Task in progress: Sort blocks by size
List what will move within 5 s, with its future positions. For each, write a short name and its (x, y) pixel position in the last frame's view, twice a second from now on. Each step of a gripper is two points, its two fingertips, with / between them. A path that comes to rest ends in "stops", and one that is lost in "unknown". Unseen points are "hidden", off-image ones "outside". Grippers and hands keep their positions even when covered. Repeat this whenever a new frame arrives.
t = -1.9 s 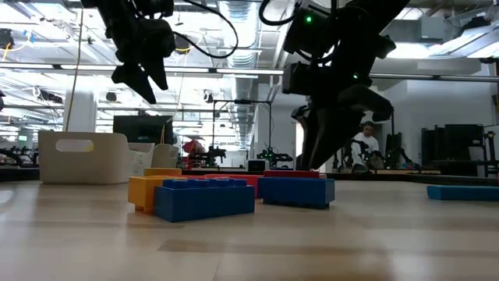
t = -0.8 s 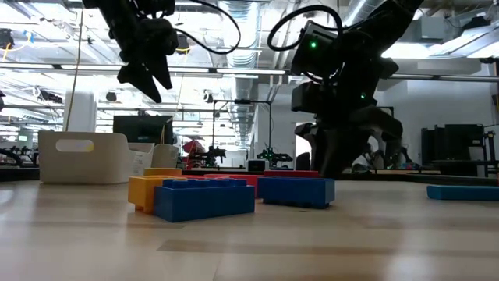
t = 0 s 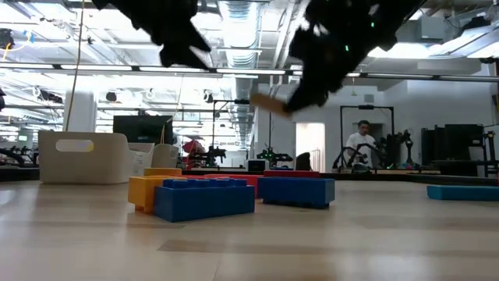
tan wooden block: (271, 105) (256, 54) (238, 45) (218, 63) (138, 109) hidden hidden hidden hidden hidden hidden
red toy brick: (292, 179) (292, 179) (292, 179) (292, 179) (292, 179) (292, 179) (293, 179) (294, 179) (279, 126) (261, 65) (248, 31)
robot's left gripper: (208, 69)/(210, 53) (246, 36)/(253, 15) (263, 40)/(268, 27) (244, 51)/(246, 47) (132, 120)/(134, 119) (130, 122)/(141, 117) (162, 112)/(172, 107) (152, 108)/(157, 106) (166, 96)/(169, 85) (214, 65)/(218, 43) (249, 37)/(255, 8)
robot's right gripper: (285, 111)/(285, 114) (260, 47)/(261, 53) (259, 36)/(259, 43) (266, 50)/(269, 69) (272, 61)/(276, 82) (309, 88)/(305, 106) (311, 140)/(300, 152) (298, 194)/(293, 195) (302, 172)/(301, 175) (261, 65)/(262, 75) (243, 27)/(244, 40)

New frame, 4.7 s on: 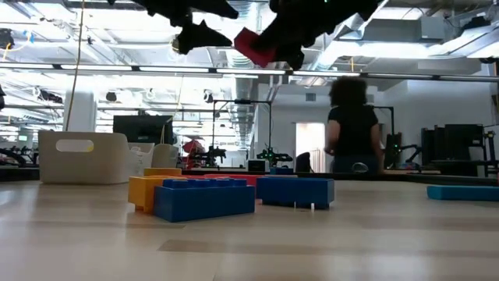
red toy brick: (255, 47) (244, 21) (244, 20) (232, 38) (221, 56) hidden hidden hidden hidden hidden hidden
robot's left gripper: (232, 43)/(237, 19) (252, 34)/(258, 8) (251, 23)/(254, 9) (244, 27)/(246, 15) (226, 55)/(231, 47) (126, 106)/(133, 107) (110, 118)/(117, 123) (183, 100)/(181, 88) (197, 130)/(194, 111) (176, 155)/(172, 149) (171, 161)/(159, 158)
robot's right gripper: (254, 47)/(255, 59) (242, 19)/(242, 34) (241, 15)/(241, 31) (241, 18)/(242, 35) (261, 51)/(262, 71) (278, 74)/(279, 92) (275, 56)/(274, 80) (309, 100)/(312, 110) (315, 91)/(317, 100) (327, 93)/(324, 100) (324, 91)/(322, 98)

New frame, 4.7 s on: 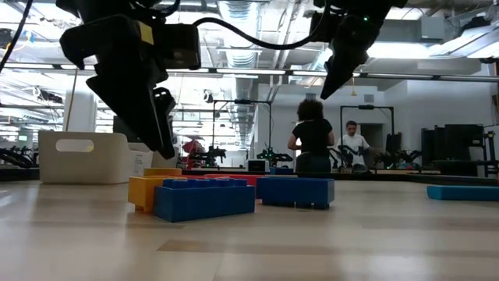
robot's left gripper: (171, 155)/(160, 149) (171, 169)/(158, 168) (173, 175)/(161, 175) (180, 174)/(172, 174) (168, 179)/(160, 179) (167, 178)/(162, 179) (166, 165)/(166, 165) (174, 148)/(174, 148) (165, 157)/(157, 150) (170, 180)/(157, 179) (164, 181)/(158, 180)
robot's right gripper: (325, 91)/(323, 99) (322, 90)/(320, 98) (316, 86)/(315, 95) (313, 84)/(312, 93) (312, 84)/(312, 93) (309, 82)/(311, 92) (310, 83)/(313, 93) (308, 82)/(312, 93) (296, 76)/(300, 86) (302, 78)/(304, 89) (298, 76)/(303, 88)

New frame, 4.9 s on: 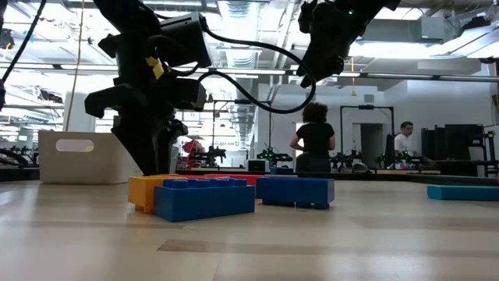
red toy brick: (235, 186) (235, 186) (235, 186) (235, 186) (235, 186) (235, 186) (235, 186) (235, 186) (236, 184) (196, 153) (136, 126)
robot's left gripper: (163, 181)/(155, 181) (180, 147)/(179, 145) (157, 127)/(162, 128) (141, 134)/(155, 134) (173, 128)/(184, 121) (194, 113)/(194, 96) (240, 141)/(241, 124) (246, 167)/(244, 160) (235, 196)/(230, 196) (202, 161)/(202, 159) (121, 129)/(123, 131)
robot's right gripper: (298, 76)/(303, 88) (299, 81)/(306, 91) (288, 73)/(300, 82) (294, 77)/(305, 86) (309, 117)/(314, 125) (341, 150)/(340, 155) (354, 108)/(357, 117) (361, 72)/(365, 83) (369, 69)/(372, 80) (360, 71)/(363, 81) (324, 76)/(331, 86)

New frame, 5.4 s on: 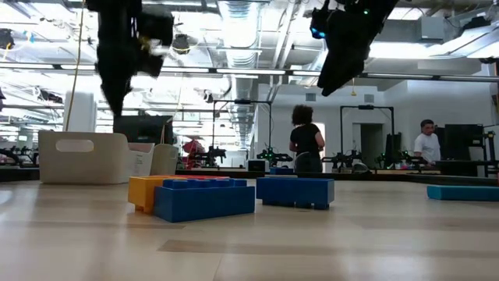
red toy brick: (200, 187) (200, 187) (200, 187) (200, 187) (199, 187) (197, 183) (191, 167) (187, 137) (128, 120) (86, 142) (79, 148)
robot's left gripper: (114, 119)/(114, 112) (157, 91)/(134, 77) (197, 147)/(175, 136) (214, 164)/(190, 154) (215, 188)/(191, 183) (204, 193)/(187, 188) (188, 194)/(180, 190) (188, 140)/(187, 136) (131, 115)/(137, 117) (133, 106)/(134, 96) (150, 107)/(111, 89)
robot's right gripper: (319, 87)/(324, 96) (319, 88)/(325, 96) (321, 82)/(327, 93) (332, 71)/(337, 84) (334, 72)/(339, 85) (335, 72)/(340, 86) (335, 73)/(339, 86) (337, 65)/(350, 72) (339, 68)/(353, 74) (333, 67)/(346, 73) (336, 69)/(348, 75)

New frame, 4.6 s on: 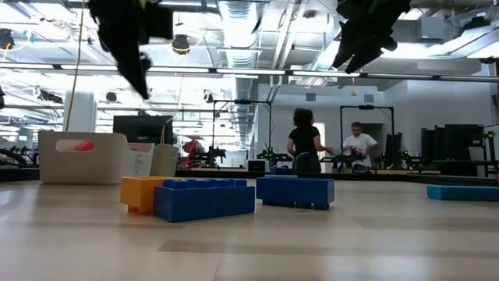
orange-yellow toy brick: (150, 194) (150, 194) (150, 194) (150, 194) (150, 194) (161, 157) (162, 137) (153, 138) hidden hidden hidden
robot's left gripper: (146, 99)/(141, 86) (156, 115)/(114, 96) (192, 167)/(147, 161) (168, 199)/(122, 200) (167, 195)/(144, 194) (172, 145)/(168, 145) (159, 138)/(164, 139) (149, 139)/(156, 140) (145, 141)/(160, 140) (182, 119)/(190, 112) (195, 104)/(199, 91)
robot's right gripper: (334, 67)/(347, 73) (336, 69)/(348, 75) (347, 76)/(359, 81) (349, 77)/(360, 81) (349, 77)/(360, 81) (338, 71)/(350, 78) (324, 66)/(337, 75) (322, 70)/(337, 81) (319, 72)/(334, 82) (337, 84)/(342, 95) (473, 139)/(450, 151)

